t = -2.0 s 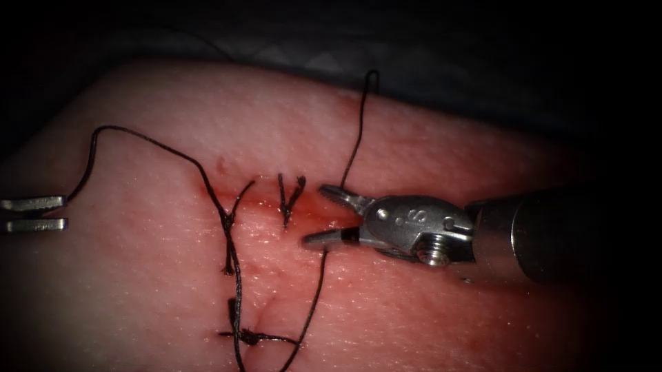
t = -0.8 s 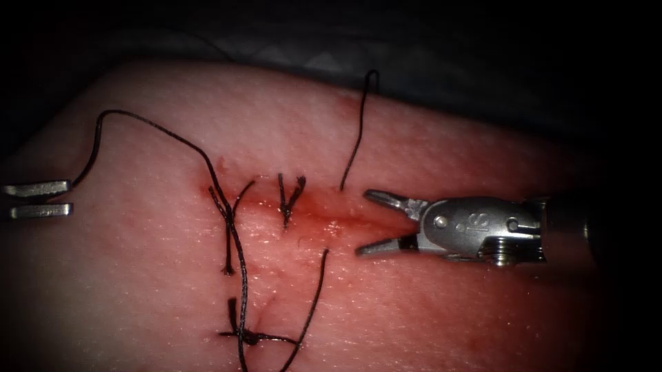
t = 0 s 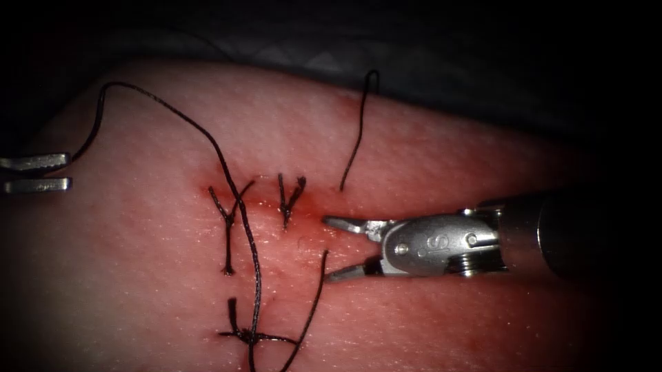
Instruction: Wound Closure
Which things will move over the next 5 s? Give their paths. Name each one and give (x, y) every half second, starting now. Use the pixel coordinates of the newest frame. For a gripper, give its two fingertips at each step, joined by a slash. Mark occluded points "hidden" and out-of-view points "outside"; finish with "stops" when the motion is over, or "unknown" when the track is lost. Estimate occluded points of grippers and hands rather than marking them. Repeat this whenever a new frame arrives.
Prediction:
black suture thread: (244, 196) (243, 196) (253, 175) (249, 175) (236, 187) (227, 198) (217, 207) (209, 207) stops
left gripper: (68, 160)/(70, 184) (66, 160)/(67, 184) (66, 162)/(67, 186) (67, 142)/(69, 165) (69, 88)/(73, 109) (71, 85)/(76, 105) (73, 81)/(77, 101) (69, 78)/(73, 97) (63, 74)/(67, 93) stops
right gripper: (323, 220)/(324, 278) (303, 222)/(304, 279) (311, 245)/(311, 255) (308, 260)/(308, 269) (286, 310)/(286, 320) outside outside outside (419, 308)/(422, 371) (393, 258)/(391, 322) (340, 231)/(337, 289)

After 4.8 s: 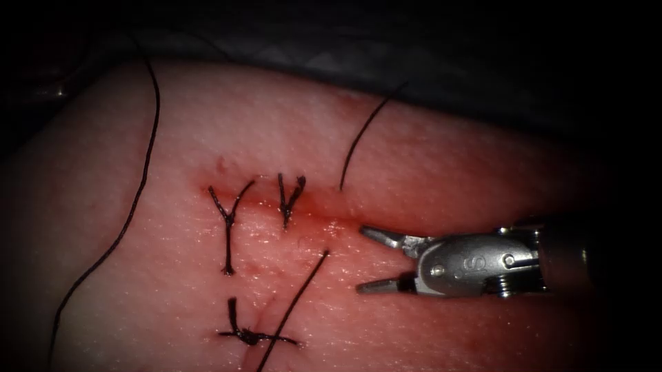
black suture thread: (207, 207) (207, 207) (205, 209) (201, 213) (197, 218) (194, 221) (197, 221) (202, 221) stops
left gripper: (62, 73)/(66, 92) (63, 73)/(67, 92) (64, 72)/(68, 91) (65, 71)/(69, 89) (66, 70)/(70, 88) (68, 69)/(72, 87) (70, 69)/(73, 87) (73, 69)/(77, 87) (73, 68)/(78, 88) stops
right gripper: (360, 229)/(357, 288) (309, 232)/(306, 290) (300, 266)/(300, 275) (291, 293)/(291, 303) (283, 320)/(283, 330) (280, 343)/(281, 354) (302, 348)/(305, 364) (380, 319)/(379, 369) (433, 222)/(412, 272) (410, 170)/(384, 205) (377, 141)/(350, 168)

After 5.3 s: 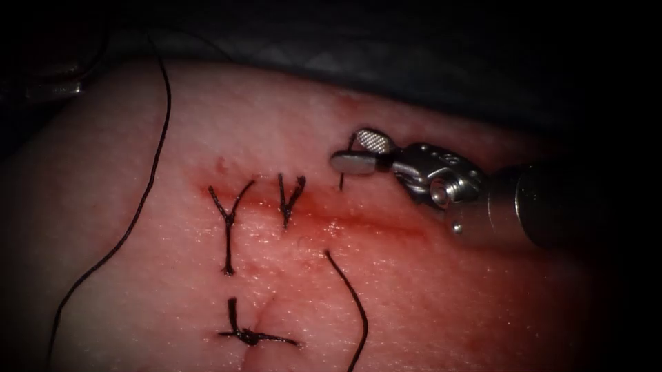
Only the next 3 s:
right gripper: (357, 133)/(330, 159) (349, 136)/(331, 154) (344, 131)/(339, 141) (348, 119)/(342, 130) (355, 111)/(345, 126) (362, 99)/(343, 125) (366, 92)/(342, 124)

